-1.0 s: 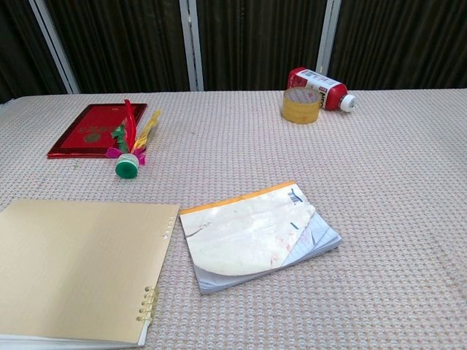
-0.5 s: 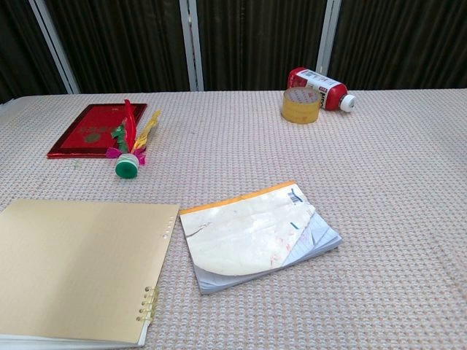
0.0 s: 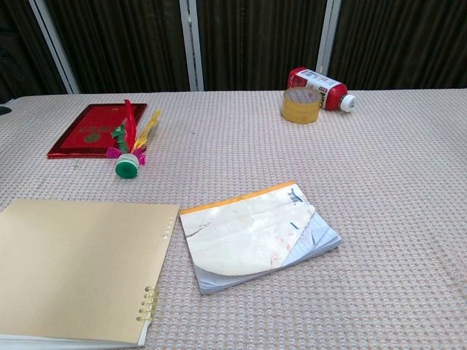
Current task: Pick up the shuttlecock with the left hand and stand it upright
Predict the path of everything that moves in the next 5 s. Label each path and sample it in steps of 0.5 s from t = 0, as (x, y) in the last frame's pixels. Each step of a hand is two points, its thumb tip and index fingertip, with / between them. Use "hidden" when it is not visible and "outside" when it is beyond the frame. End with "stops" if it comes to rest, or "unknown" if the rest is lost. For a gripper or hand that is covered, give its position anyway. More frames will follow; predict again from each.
colorful feather shuttlecock: (131, 144) (131, 144) (131, 144) (131, 144) (131, 144) (127, 144) (122, 138) (126, 118) (133, 101) (89, 89) (75, 90)
left robot hand: (11, 111)/(18, 74) (71, 117)/(85, 82) (93, 128)/(111, 96) (109, 136)/(128, 106) (116, 139)/(135, 115) (112, 142)/(125, 125) (111, 135)/(117, 125) (113, 116)/(121, 104) (121, 97)/(129, 86) (79, 87)/(88, 74) (66, 82)/(76, 71)

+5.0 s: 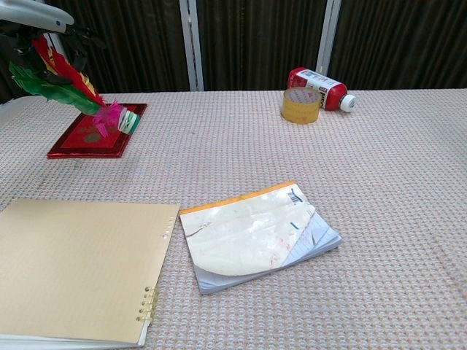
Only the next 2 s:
colorful feather shuttlecock: (75, 90) (96, 137) (104, 146) (124, 142) (139, 141)
left robot hand: (66, 82)/(76, 71) (92, 129)/(103, 118) (108, 140)/(133, 121) (130, 131)/(177, 83) (149, 117)/(194, 64)

